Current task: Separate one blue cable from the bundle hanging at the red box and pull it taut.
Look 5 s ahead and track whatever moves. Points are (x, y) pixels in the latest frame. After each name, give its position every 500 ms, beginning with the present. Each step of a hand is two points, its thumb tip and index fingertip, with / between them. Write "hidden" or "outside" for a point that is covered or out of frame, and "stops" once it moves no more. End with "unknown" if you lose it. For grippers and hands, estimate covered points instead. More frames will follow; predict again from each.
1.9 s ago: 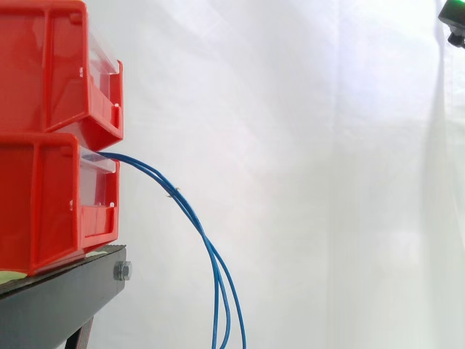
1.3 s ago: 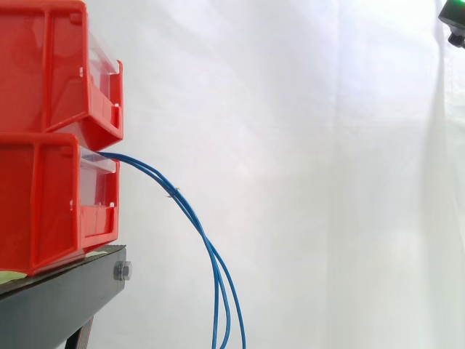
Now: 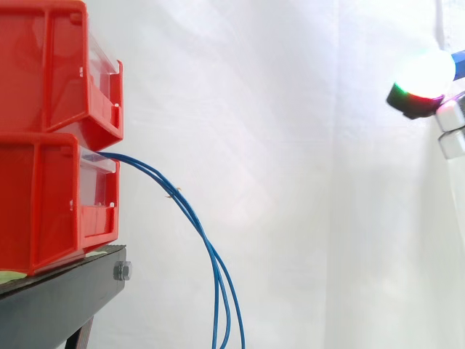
blue cable: (198, 226) (198, 226) (198, 226) (198, 226) (198, 226) (199, 227) (204, 224) (211, 220) (202, 224) (191, 225) (197, 228)
blue cable: (197, 225) (197, 225) (197, 225) (197, 225) (197, 225) (197, 226) (199, 225) (202, 223) (196, 225) (187, 228) (193, 225)
blue cable: (195, 225) (195, 225) (195, 225) (195, 225) (195, 225) (194, 225) (195, 224) (197, 222) (191, 223) (181, 225) (190, 224)
five-fingered robot hand: (464, 7)/(420, 74) (450, 55)/(352, 154) (407, 105)/(309, 193) (363, 123)/(272, 204) (336, 153)/(251, 231) (313, 176)/(226, 255) (292, 174)/(205, 250) (274, 164)/(192, 233) (257, 177)/(174, 242) (243, 196)/(158, 266) (237, 176)/(156, 241)

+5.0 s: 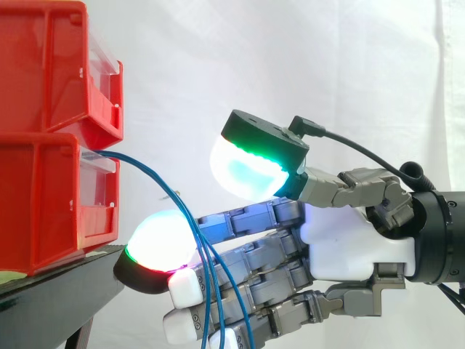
blue cable: (197, 228) (211, 215) (219, 214) (227, 212) (237, 211) (251, 203) (258, 199) (256, 202) (257, 202) (262, 199) (273, 187)
blue cable: (193, 225) (205, 218) (214, 215) (223, 212) (231, 208) (245, 200) (252, 196) (250, 198) (251, 199) (255, 196) (260, 183)
blue cable: (190, 224) (203, 219) (211, 214) (219, 210) (227, 207) (240, 197) (241, 196) (224, 208) (213, 215) (209, 218) (209, 219)
five-fingered robot hand: (237, 176)/(156, 241) (228, 167)/(161, 212) (228, 173)/(174, 210) (229, 179)/(186, 207) (233, 185)/(197, 205) (235, 169)/(208, 195) (237, 159)/(216, 192) (240, 156)/(217, 199) (236, 161)/(219, 200) (234, 163)/(220, 195) (251, 168)/(222, 180)

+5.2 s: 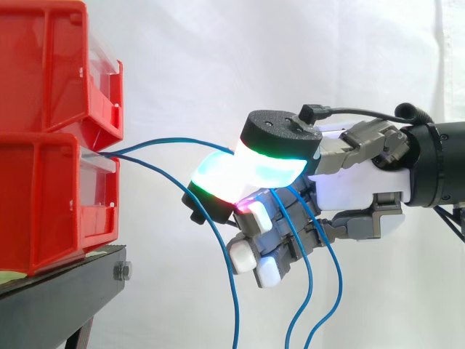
blue cable: (278, 180) (278, 174) (275, 172) (278, 174) (278, 174) (280, 172) (282, 170) (283, 171) (283, 172) (285, 174) (293, 185)
blue cable: (262, 176) (270, 169) (262, 171) (271, 169) (268, 170) (267, 172) (267, 175) (264, 177) (262, 180) (260, 184) (231, 204)
five-fingered robot hand: (262, 172)/(223, 172) (242, 119)/(225, 168) (243, 141)/(226, 169) (246, 135)/(227, 169) (240, 137)/(228, 169) (242, 125)/(230, 167) (244, 114)/(233, 164) (234, 129)/(232, 165) (238, 138)/(233, 170) (239, 140)/(232, 173) (253, 152)/(239, 182)

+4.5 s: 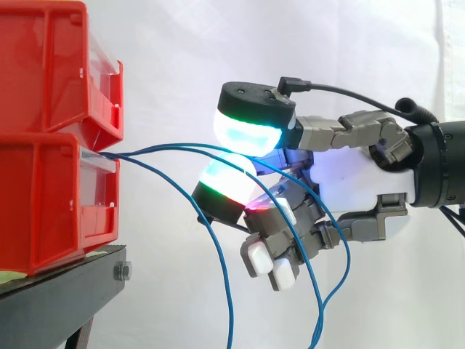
blue cable: (285, 174) (293, 185) (302, 196) (304, 190) (307, 185) (310, 179) (301, 180) (303, 181) (302, 188) stops
blue cable: (260, 184) (231, 204) (201, 225) (200, 226) stops
five-fingered robot hand: (239, 140)/(232, 173) (253, 152)/(239, 182) (267, 164)/(247, 192) (267, 159)/(248, 188) (268, 154)/(249, 184) (269, 149)/(250, 180) (270, 152)/(251, 182) (272, 157)/(253, 187) (276, 164)/(255, 192) (277, 166)/(256, 196) (276, 165)/(256, 196)

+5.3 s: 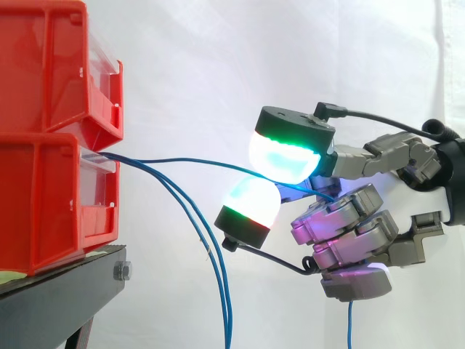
blue cable: (299, 189) (296, 190) (295, 187) (296, 195) (298, 196) (298, 197) (298, 198) (298, 200) (298, 201) (297, 201) (297, 197)
five-fingered robot hand: (276, 164)/(256, 196) (275, 178)/(252, 201) (257, 153)/(250, 201) (262, 173)/(252, 203) (265, 173)/(252, 204) (266, 171)/(252, 205) (268, 173)/(253, 207) (269, 176)/(254, 209) (270, 178)/(255, 210) (270, 181)/(256, 210) (269, 178)/(255, 205)

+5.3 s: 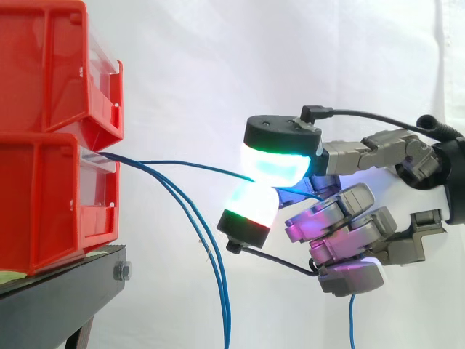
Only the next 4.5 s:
blue cable: (298, 192) (299, 193) (299, 197) (298, 201) stops
robot's hand: (349, 193) (352, 194) (349, 197) (346, 201) stops

